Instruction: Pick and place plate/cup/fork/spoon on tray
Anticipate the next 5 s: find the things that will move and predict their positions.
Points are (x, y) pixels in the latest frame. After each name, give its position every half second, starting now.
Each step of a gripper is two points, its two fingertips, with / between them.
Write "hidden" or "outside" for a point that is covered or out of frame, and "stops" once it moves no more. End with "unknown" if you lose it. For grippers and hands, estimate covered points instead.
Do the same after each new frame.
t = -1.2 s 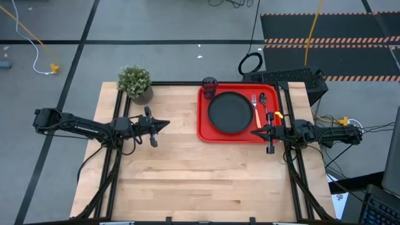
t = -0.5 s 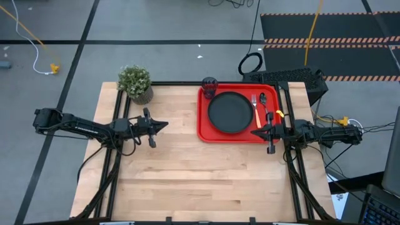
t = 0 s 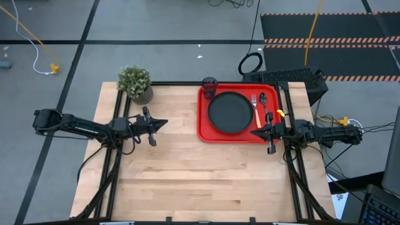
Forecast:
robot's left gripper: (168, 121)/(168, 121) (169, 123)/(169, 123) (163, 120)/(163, 120) (160, 128)/(160, 128) (159, 135)/(159, 135) (155, 132)/(155, 132) (154, 127)/(154, 127) (156, 129)/(156, 129) (156, 131)/(156, 131) stops

